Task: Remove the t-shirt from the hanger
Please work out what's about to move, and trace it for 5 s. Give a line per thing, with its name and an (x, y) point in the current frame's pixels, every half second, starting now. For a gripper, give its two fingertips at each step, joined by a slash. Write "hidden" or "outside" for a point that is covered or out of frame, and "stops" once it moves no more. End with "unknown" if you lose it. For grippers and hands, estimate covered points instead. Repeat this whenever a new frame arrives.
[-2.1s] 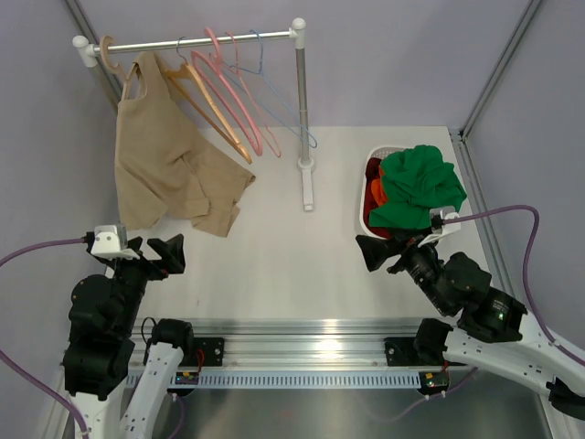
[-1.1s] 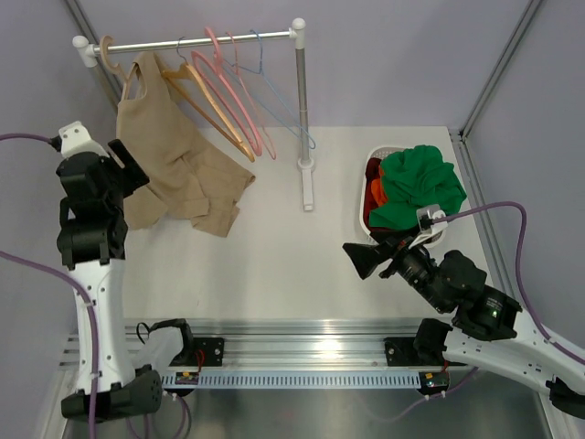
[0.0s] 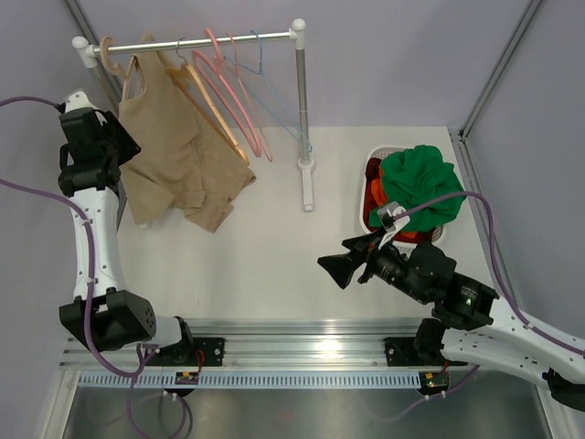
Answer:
tan t-shirt: (174, 154) (172, 152) (171, 155) (168, 158) (162, 169) (171, 171) (185, 184) (216, 215) (230, 224) (233, 216) (238, 208)
beige plastic hanger: (134, 87) (133, 87) (133, 90) (127, 93) (113, 102) (131, 108) (153, 139) (206, 177) (225, 184) stops
wooden hanger: (206, 108) (207, 108) (207, 108) (205, 109) (197, 110) (202, 107) (204, 110) (232, 103) (230, 97) stops
thick pink plastic hanger: (227, 96) (227, 96) (227, 96) (224, 97) (217, 98) (222, 96) (222, 96) (236, 92) stops
thin pink wire hanger: (243, 102) (243, 102) (243, 102) (240, 102) (232, 105) (236, 102) (235, 103) (245, 97) stops
blue wire hanger: (268, 96) (267, 97) (266, 98) (263, 99) (256, 101) (262, 99) (255, 102) (262, 98) (262, 95) (265, 92) (262, 96)
robot's left gripper: (119, 150)/(132, 142) (111, 154)/(130, 142) (95, 135)/(122, 121) (118, 141)/(124, 138) (123, 140)/(124, 139) (141, 149)/(142, 148) (155, 181)/(156, 180) (198, 225)/(200, 225) (208, 233)/(209, 233) (213, 236)/(214, 236) (208, 229)/(228, 246)
robot's right gripper: (319, 258)/(342, 241) (312, 261)/(334, 243) (310, 260)/(332, 242) (312, 260)/(333, 241) (305, 261)/(326, 242) (300, 259)/(321, 239) (289, 250)/(310, 232) (229, 217)/(249, 211) (194, 222)/(214, 218) (195, 220)/(207, 218) (220, 228)/(223, 227)

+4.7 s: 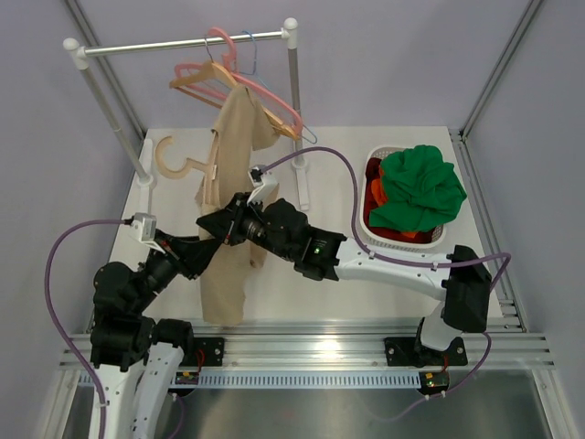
tan t-shirt: (232, 201) (244, 214) (249, 220) (250, 222) (251, 223) (249, 220) (246, 214) (244, 208) (241, 212) (246, 224) (260, 236)
beige plastic hanger: (215, 174) (234, 187) (238, 194) (238, 196) (239, 196) (235, 194) (226, 186) (221, 178) (209, 171) (201, 182) (199, 246)
robot's left gripper: (213, 235)/(220, 238) (200, 224)/(219, 236) (200, 189)/(214, 189) (212, 182)/(215, 182) (220, 189)/(224, 189) (220, 191)/(221, 191) (206, 184)/(206, 184) (202, 172)/(202, 172) (185, 155)/(185, 155) (178, 121)/(178, 121) (199, 203)/(200, 203)
robot's right gripper: (201, 219)/(204, 219) (232, 235)/(235, 235) (233, 243)/(236, 242) (233, 245)/(236, 244) (236, 243)/(239, 242) (228, 248)/(249, 240) (238, 266)/(261, 252) (234, 311)/(254, 292) (257, 309)/(257, 309) (297, 339)/(297, 339) (315, 246)/(315, 246)

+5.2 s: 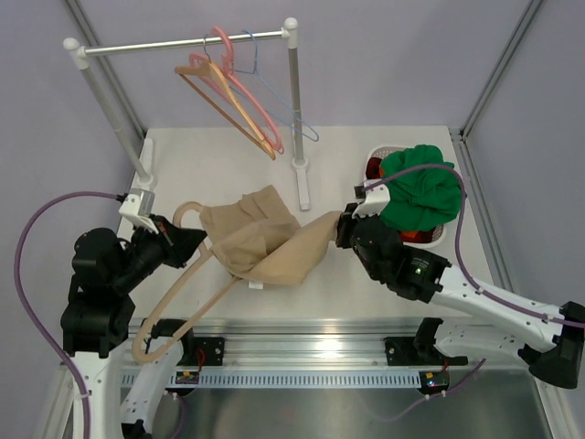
tan t-shirt: (267, 241) (265, 250) (264, 252) (265, 252) (273, 247) (337, 220) (436, 157) (430, 168) (423, 180) (412, 191) (412, 192)
beige plastic hanger: (197, 284) (195, 296) (181, 283) (176, 278) (179, 275) (183, 275) (188, 277) (190, 277) (192, 277) (193, 273) (194, 266)
robot's left gripper: (204, 231)/(204, 231) (216, 246)/(216, 246) (187, 232)/(187, 232) (168, 227)/(168, 227) (168, 224)/(169, 224) (176, 227)/(177, 227) (183, 228)/(184, 229) (188, 228)/(189, 229) (189, 228)/(189, 228) (189, 226)/(190, 226) (191, 217)/(192, 217)
robot's right gripper: (337, 216)/(337, 216) (276, 282)/(297, 264) (269, 280)/(284, 271) (253, 271)/(276, 254) (273, 264)/(273, 264) (351, 188)/(351, 188) (464, 50)/(465, 51) outside (448, 122)/(449, 122) (420, 166)/(421, 167) (431, 139)/(454, 161)

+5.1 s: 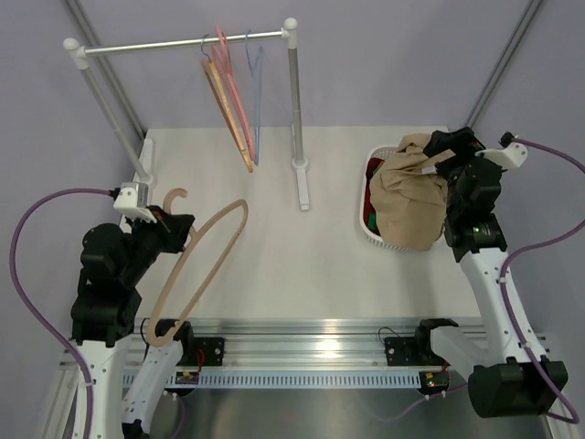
beige plastic hanger: (195, 263) (197, 260) (203, 261) (227, 256) (249, 244) (256, 234) (237, 229) (191, 211) (162, 179) (172, 140) (170, 105)
robot's left gripper: (191, 215)/(192, 215) (189, 210)/(190, 210) (194, 213)/(195, 213) (206, 227)/(207, 227) (220, 239)/(235, 257) (234, 259)/(235, 261) (214, 250)/(214, 250) (176, 241)/(177, 242) (157, 204)/(158, 204) (166, 145)/(166, 145) (165, 113)/(166, 113)
robot's right gripper: (436, 133)/(460, 155) (320, 183)/(337, 186) (216, 230)/(234, 229) (213, 212)/(215, 213) (237, 215)/(238, 217) (250, 194)/(250, 196) (255, 199)/(263, 208) (297, 215)/(309, 217) (300, 223)/(317, 223) (292, 234)/(313, 229) (292, 238)/(314, 230)

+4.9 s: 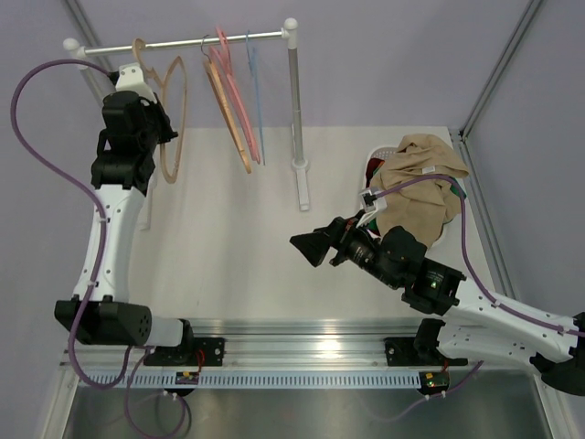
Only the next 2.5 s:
beige plastic hanger: (168, 110) (173, 90) (179, 96) (177, 96) (180, 98) (184, 96)
robot's left gripper: (165, 118)/(166, 118) (169, 98)/(170, 98) (175, 107)/(176, 106) (168, 141)/(198, 130) (168, 190)/(198, 188) unknown
robot's right gripper: (292, 237)/(314, 230) (291, 240)/(314, 230) (293, 239)/(316, 229) (309, 227)/(333, 219) (365, 213)/(392, 209) unknown

